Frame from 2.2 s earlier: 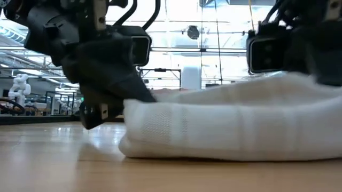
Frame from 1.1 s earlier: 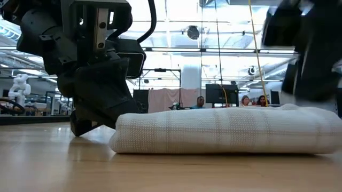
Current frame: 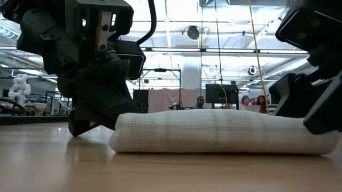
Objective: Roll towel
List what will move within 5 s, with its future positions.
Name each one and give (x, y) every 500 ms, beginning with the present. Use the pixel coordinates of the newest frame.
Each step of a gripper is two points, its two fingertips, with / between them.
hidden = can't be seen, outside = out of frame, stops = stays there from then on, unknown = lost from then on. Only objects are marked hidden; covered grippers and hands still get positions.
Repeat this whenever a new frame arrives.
white plaid towel: (222, 132) (219, 131) (217, 131) (217, 131) (216, 131) (219, 127) (221, 122) (224, 119) (226, 119) (225, 121) (226, 122)
robot's left gripper: (131, 147)/(131, 145) (106, 121)/(108, 112) (150, 49)/(138, 11) (166, 114)/(153, 105) (150, 146)/(140, 150) (145, 152)/(145, 152) (148, 93)/(147, 86) (148, 130)/(149, 125) (153, 144)/(155, 140) (147, 152)/(150, 148) (158, 145)/(160, 142)
robot's right gripper: (306, 124)/(269, 132) (297, 130)/(266, 139) (297, 132)/(267, 140) (298, 133)/(267, 140) (294, 136)/(268, 141) (287, 141)/(285, 142) (319, 97)/(318, 99) (290, 90)/(289, 91) (302, 96)/(302, 98) (269, 93)/(268, 111) (340, 4)/(289, 46)

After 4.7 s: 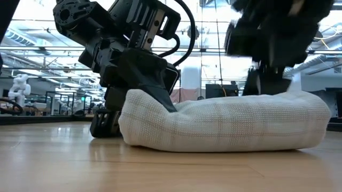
white plaid towel: (224, 123) (226, 122) (228, 122) (227, 122) (227, 122) (227, 122) (224, 122) (219, 123) (216, 122) (212, 122) (211, 122)
robot's left gripper: (149, 151)/(151, 147) (160, 144)/(162, 141) (160, 144)/(163, 141) (161, 145)/(163, 141) (161, 145)/(164, 141) (162, 144)/(164, 141) (162, 144)/(164, 141) (164, 143)/(166, 139) (166, 131)/(182, 103) (177, 29)/outside (154, 71)/(147, 43)
robot's right gripper: (275, 62)/(265, 89) outside/(289, 64) (325, 116)/(271, 118) (294, 122)/(263, 123) outside/(286, 80) (317, 78)/(264, 86) (306, 121)/(265, 118) (284, 133)/(255, 132) (272, 139)/(262, 138) (266, 141)/(264, 141) (261, 140)/(259, 140)

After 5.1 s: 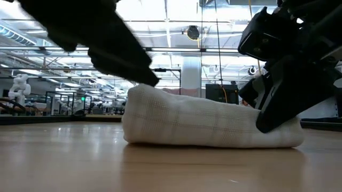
white plaid towel: (211, 122) (211, 125) (212, 119) (213, 112) (214, 114) (204, 124) (204, 123) (204, 123) (204, 125) (201, 123) (198, 120)
robot's left gripper: (159, 81)/(150, 61) (162, 114)/(156, 120) (149, 133)/(148, 135) (148, 125)/(148, 123) (146, 119)/(148, 115) (127, 150)/(129, 144) (131, 153)/(134, 147) (129, 155)/(133, 148) (130, 156)/(134, 149) (126, 126)/(135, 108) (147, 17)/outside
robot's right gripper: (262, 140)/(259, 140) (264, 140)/(262, 141) (262, 136)/(260, 137) (268, 98)/(268, 101) (256, 95)/(256, 98) (249, 93)/(251, 108) (275, 41)/(249, 68) (291, 80)/(249, 95) (282, 125)/(249, 126) (272, 134)/(256, 134) (271, 135)/(259, 135)

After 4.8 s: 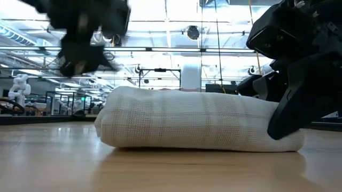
white plaid towel: (199, 120) (196, 120) (192, 121) (190, 122) (190, 123) (194, 117) (200, 109) (197, 115) (194, 116) (191, 116) (190, 117)
robot's left gripper: (115, 70)/(122, 39) (153, 41)/(149, 3) (146, 95)/(140, 89) (143, 98)/(135, 100) (140, 130)/(135, 138) (134, 130)/(134, 130) (128, 108)/(128, 101) (121, 122)/(122, 112) (120, 129)/(122, 120) (118, 137)/(122, 127) (119, 139)/(124, 127)
robot's right gripper: (270, 135)/(258, 135) (266, 135)/(255, 136) (253, 134)/(245, 135) (251, 135)/(244, 136) (251, 135)/(244, 136) (262, 121)/(255, 129) (263, 78)/(264, 93) (262, 99)/(267, 113) (260, 78)/(264, 105) (243, 41)/(231, 70) (260, 59)/(237, 80)

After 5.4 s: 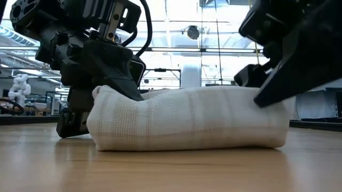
white plaid towel: (189, 118) (189, 118) (189, 117) (189, 117) (190, 118) (190, 119) (196, 119) (205, 117) (211, 117) stops
robot's left gripper: (119, 140)/(124, 128) (123, 131)/(128, 119) (118, 86)/(127, 54) (133, 41)/(127, 4) (134, 79)/(131, 51) (131, 113)/(129, 101) (134, 125)/(132, 124) (117, 122)/(117, 114) (118, 122)/(125, 105) (112, 137)/(122, 122) (113, 139)/(122, 124)
robot's right gripper: (257, 98)/(232, 109) (257, 118)/(237, 124) (254, 121)/(242, 124) (254, 121)/(242, 124) (253, 121)/(242, 125) (253, 121)/(242, 125) (256, 121)/(245, 126) (269, 105)/(260, 123) (274, 86)/(276, 111) (269, 93)/(274, 115) (299, 29)/(267, 70)

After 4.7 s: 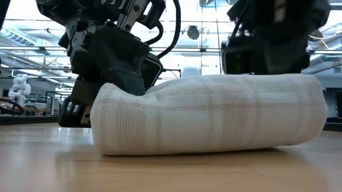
robot's left gripper: (111, 139)/(121, 124) (116, 138)/(126, 124) (120, 137)/(129, 122) (122, 135)/(132, 121) (127, 110)/(143, 81) (150, 28)/outside (143, 49)/outside (140, 79)/(138, 36) (152, 93)/(141, 68) (150, 117)/(158, 101) (143, 125)/(148, 105)
robot's right gripper: (278, 69)/(277, 98) (298, 25)/(259, 62) (285, 53)/(242, 82) (291, 101)/(247, 113) (291, 112)/(250, 123) (283, 115)/(246, 125) (280, 115)/(245, 126) (284, 117)/(248, 128) (285, 119)/(249, 129) (280, 119)/(252, 128) (282, 107)/(267, 123)

